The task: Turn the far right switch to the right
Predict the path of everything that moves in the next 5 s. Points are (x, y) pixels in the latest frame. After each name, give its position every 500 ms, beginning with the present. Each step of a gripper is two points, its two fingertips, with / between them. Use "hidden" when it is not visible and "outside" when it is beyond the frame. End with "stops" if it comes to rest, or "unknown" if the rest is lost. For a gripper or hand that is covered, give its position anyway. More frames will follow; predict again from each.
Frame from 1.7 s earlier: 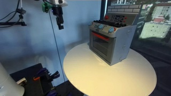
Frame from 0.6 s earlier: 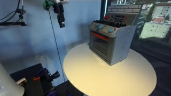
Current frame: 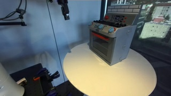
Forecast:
gripper: (68, 20)/(67, 20) (75, 14)/(73, 14) (83, 10)/(81, 10) (89, 11)/(87, 10) (93, 15)/(91, 13) (93, 15)/(91, 13) (96, 15)/(93, 13) (102, 18)/(99, 15) (109, 22)/(106, 19) (113, 27)/(109, 22) (112, 29)/(108, 24)

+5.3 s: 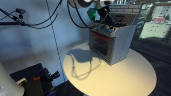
gripper: (111, 29)/(108, 24) (111, 30)/(107, 24) (111, 30)/(108, 25) (112, 30)/(111, 28) (112, 30)/(111, 28) (112, 30)/(111, 28) (111, 30)/(112, 28) (111, 30)/(113, 27) (109, 28)/(113, 20) (106, 27)/(109, 19) (98, 27)/(101, 22)

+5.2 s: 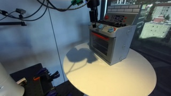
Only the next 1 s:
gripper: (95, 28)/(97, 23) (87, 26)/(88, 24) (81, 23)/(81, 23)

